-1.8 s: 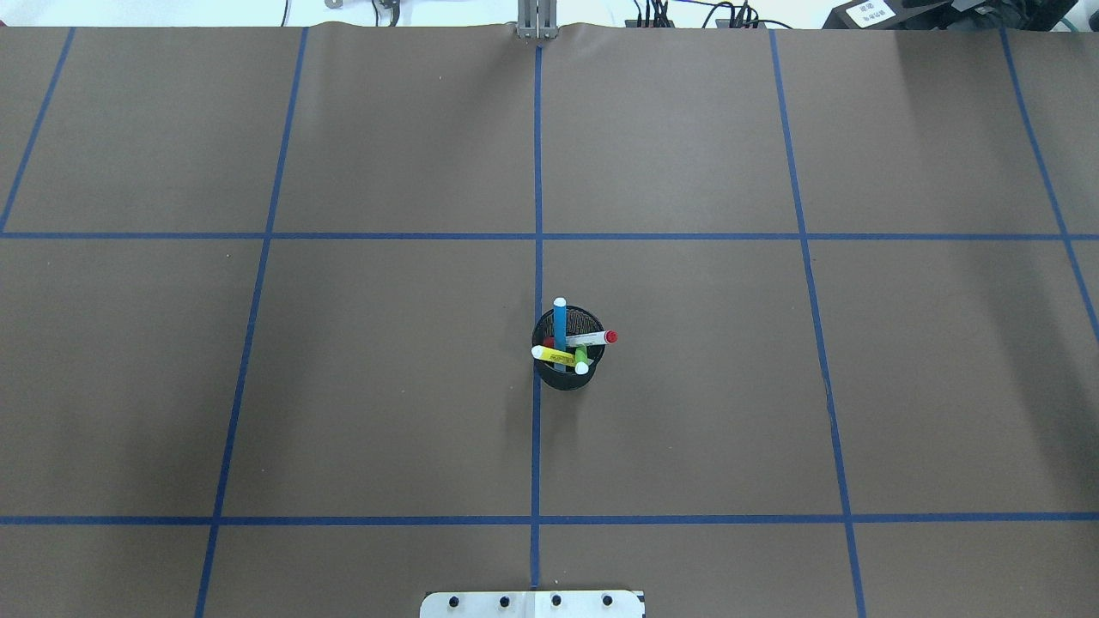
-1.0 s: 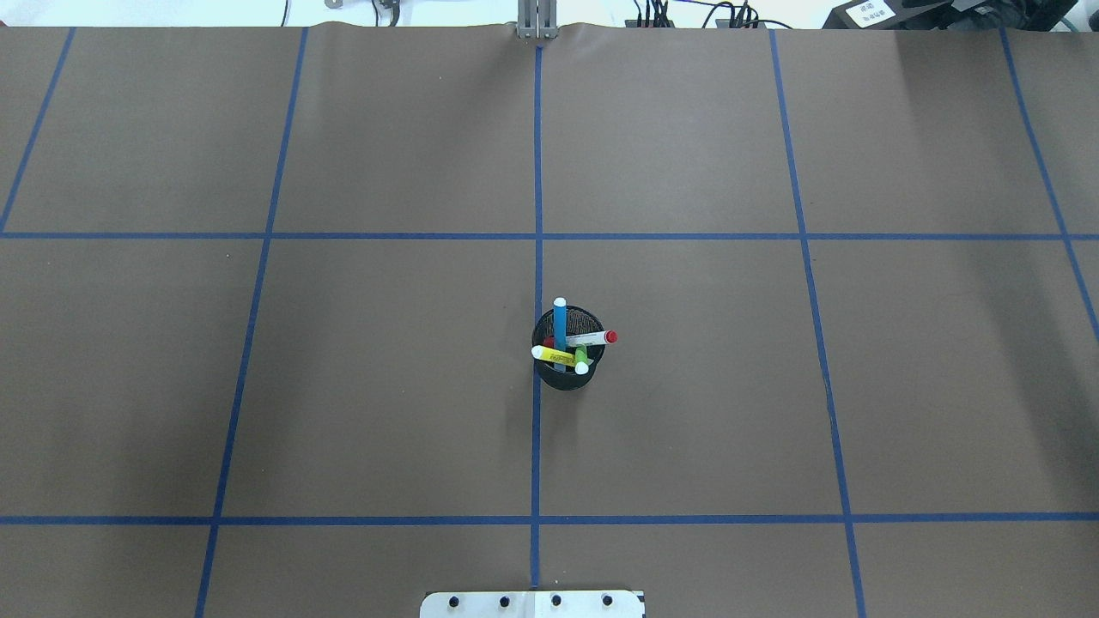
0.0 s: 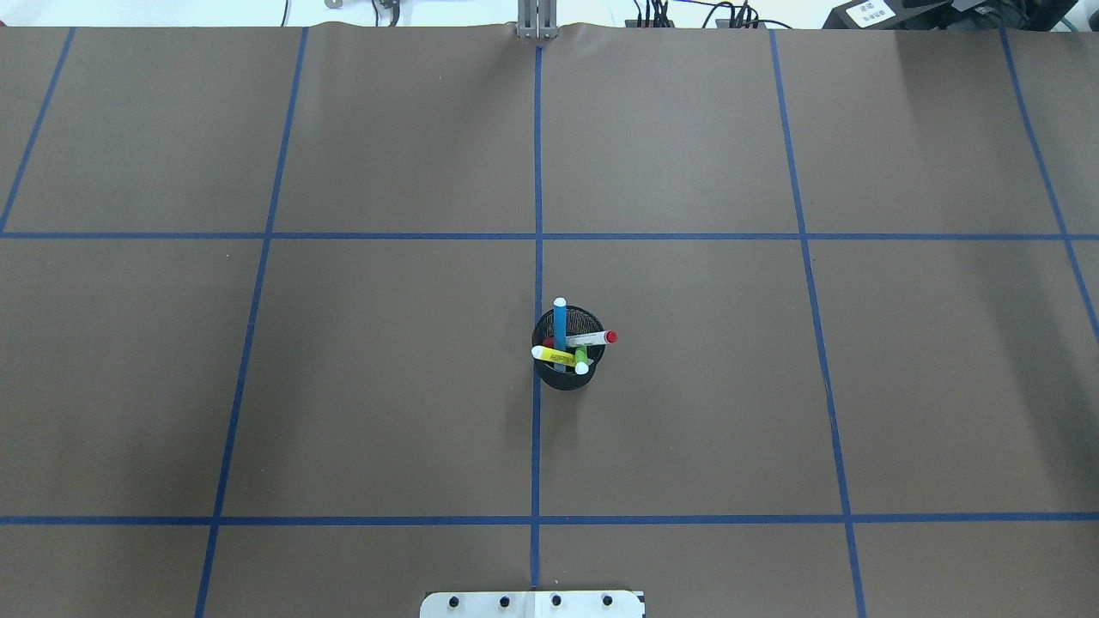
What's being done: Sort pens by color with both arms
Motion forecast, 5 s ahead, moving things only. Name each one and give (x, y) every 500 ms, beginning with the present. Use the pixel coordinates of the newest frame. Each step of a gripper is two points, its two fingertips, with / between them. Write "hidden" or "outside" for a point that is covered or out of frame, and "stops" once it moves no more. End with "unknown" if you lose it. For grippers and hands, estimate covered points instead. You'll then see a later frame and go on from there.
robot's right gripper: outside (1094, 251)/outside (968, 251)/(1017, 238) (794, 245)/(850, 248) (650, 268)/(714, 269) (555, 282)/(619, 276) (530, 281)/(578, 272) (547, 295)/(584, 288) (532, 292)/(567, 286) (536, 292)/(571, 287) (541, 300)/(576, 295)

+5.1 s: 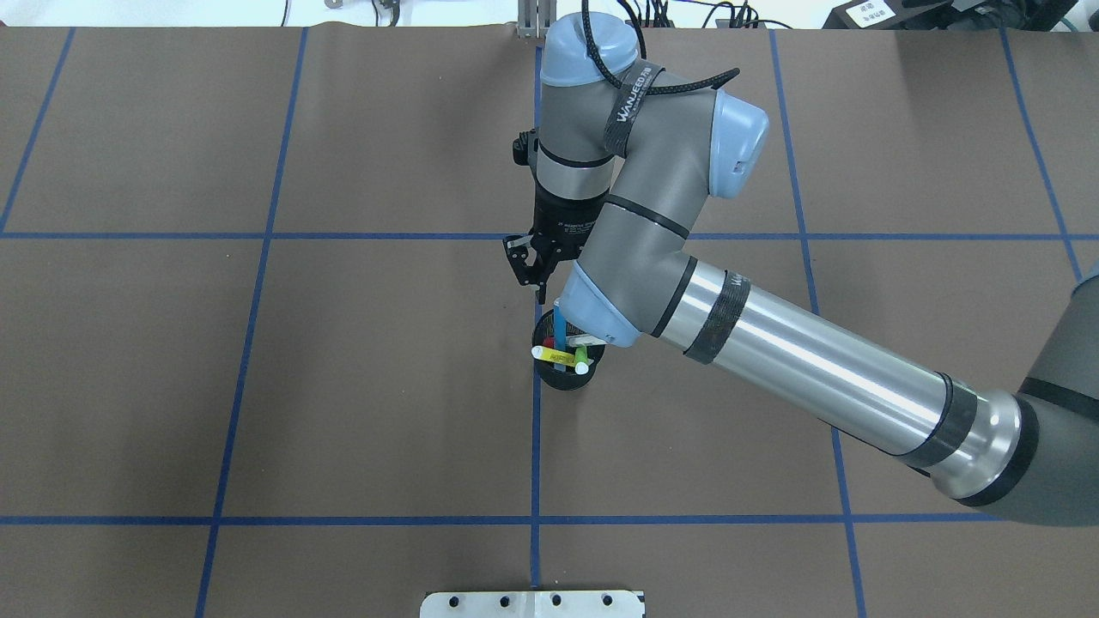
blue pen: (560, 335) (560, 335) (560, 335) (560, 335) (558, 335) (557, 328) (564, 271) (632, 182) (682, 132) (752, 54) (736, 66)
robot's right gripper: (542, 301)/(576, 296) (547, 305)/(577, 301) (548, 306)/(575, 302) (549, 306)/(574, 303) (552, 308)/(565, 306) (551, 301)/(564, 300) (562, 234)/(576, 233) (631, 137)/(646, 136) (710, 100)/(724, 98) (766, 34)/(780, 31) (735, 51)/(748, 51)

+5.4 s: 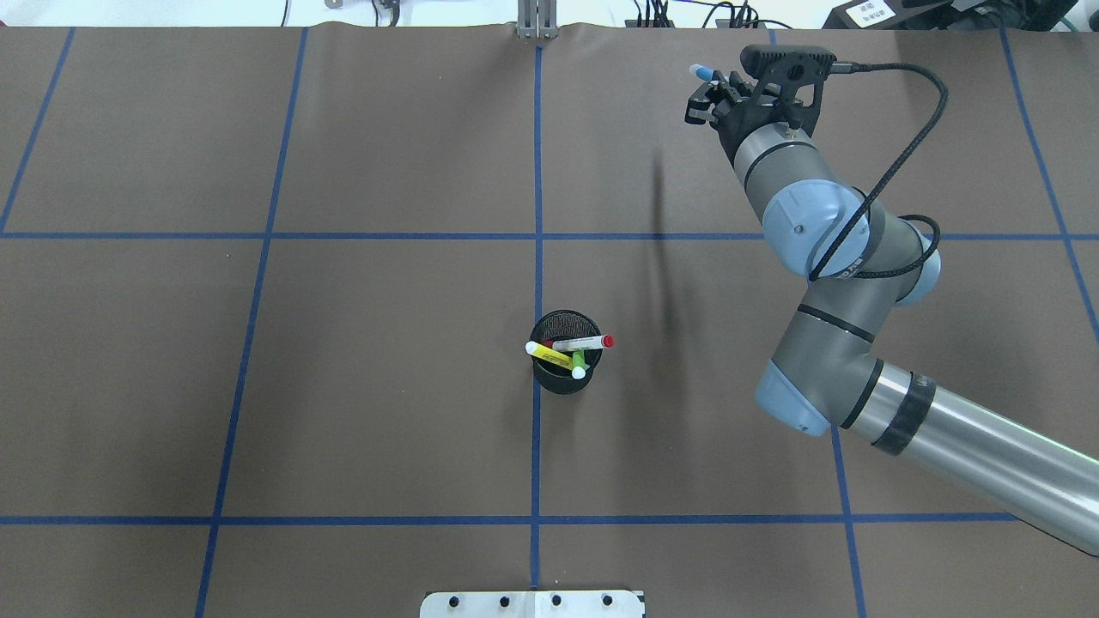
blue pen: (718, 82) (717, 114) (728, 156) (731, 181) (723, 189) (709, 196) (709, 196) (709, 196) (709, 196) (709, 196) hidden
robot's left gripper: outside outside outside outside outside outside outside (23, 238)/(98, 219) (238, 261)/(313, 233) (393, 281)/(470, 252) (486, 274)/(563, 247)
robot's right gripper: (717, 79)/(730, 79) (719, 115)/(730, 115) (732, 160)/(743, 159) (734, 180)/(745, 179) (724, 183)/(758, 182) (708, 178)/(771, 177) (732, 150)/(794, 149) (804, 120)/(861, 125) (882, 115)/(934, 126) (939, 134)/(991, 142) (956, 150)/(1009, 155)

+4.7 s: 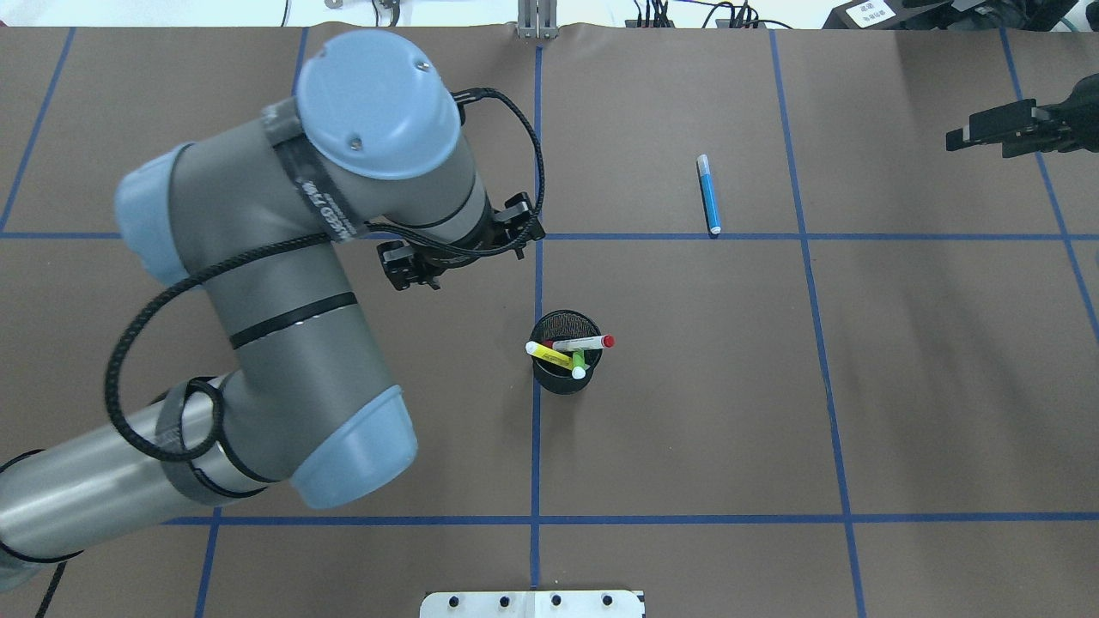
robot's left gripper: (436, 278)/(513, 251) (507, 273)/(584, 245) (557, 276)/(629, 247) (568, 303)/(635, 276) (571, 319)/(635, 298) (570, 338)/(632, 321) (577, 339)/(629, 326) (580, 339)/(611, 331) (582, 341)/(603, 336) (592, 339)/(603, 337) (583, 289)/(597, 287)
robot's right gripper: (949, 143)/(1002, 149) (958, 151)/(1011, 156) (965, 152)/(1018, 157) (968, 156)/(1022, 161) stops

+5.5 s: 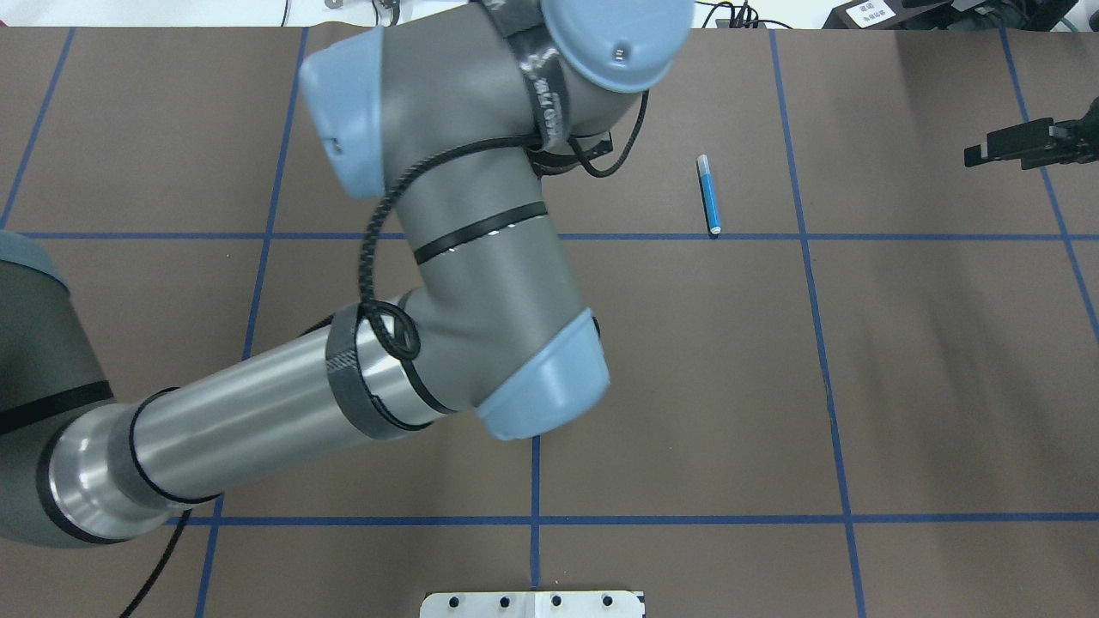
robot's left gripper: (518, 175)/(533, 173) (537, 111)/(550, 109) (577, 109)/(589, 107) (608, 137)/(619, 136) (617, 155)/(628, 154) (620, 167)/(632, 167) (606, 171)/(651, 169) (593, 139)/(658, 139) (484, 109)/(552, 113) (324, 93)/(394, 106) (181, 80)/(250, 98)
robot's right gripper: (968, 158)/(1021, 161) (964, 154)/(1018, 156) (958, 153)/(1012, 155) (957, 152)/(1011, 154) (958, 154)/(1011, 156) (958, 154)/(1011, 156) (958, 155)/(1011, 157) (946, 147)/(1000, 150) (869, 145)/(923, 154) (727, 179)/(781, 201) (572, 287)/(641, 304)

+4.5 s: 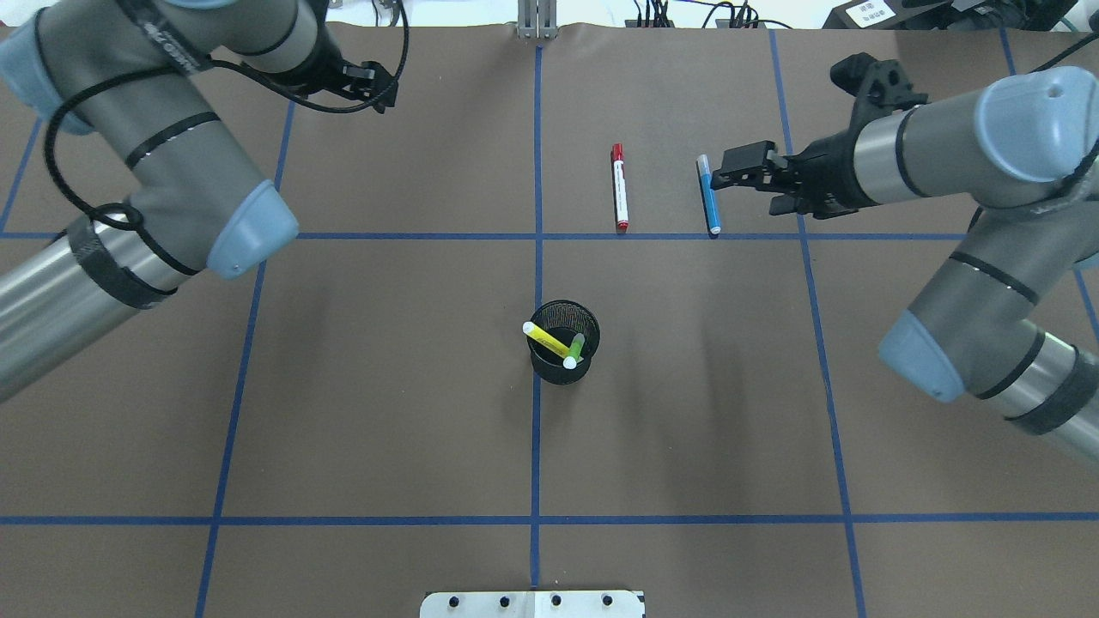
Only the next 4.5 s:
yellow pen: (551, 343) (551, 343) (551, 343) (551, 343) (551, 343) (551, 343) (556, 329) (561, 315) (564, 305) (566, 298)
black mesh pen cup: (563, 342) (563, 342) (563, 342) (563, 342) (563, 342) (563, 341) (567, 331) (570, 320) (572, 312) (573, 305)
robot's left gripper: (311, 92)/(380, 106) (165, 78)/(235, 97) (72, 70)/(140, 87) (68, 68)/(137, 84) (69, 67)/(138, 83) (70, 68)/(138, 83) (71, 69)/(140, 84) (72, 69)/(142, 83) (80, 72)/(150, 84) (92, 79)/(161, 90)
robot's right gripper: (710, 185)/(765, 208) (561, 300)/(631, 316) (531, 367)/(604, 370) (533, 372)/(600, 361) (537, 364)/(593, 352) (545, 360)/(594, 348) (565, 356)/(578, 353) (566, 335)/(580, 332) (583, 272)/(597, 270) (604, 208)/(620, 206)

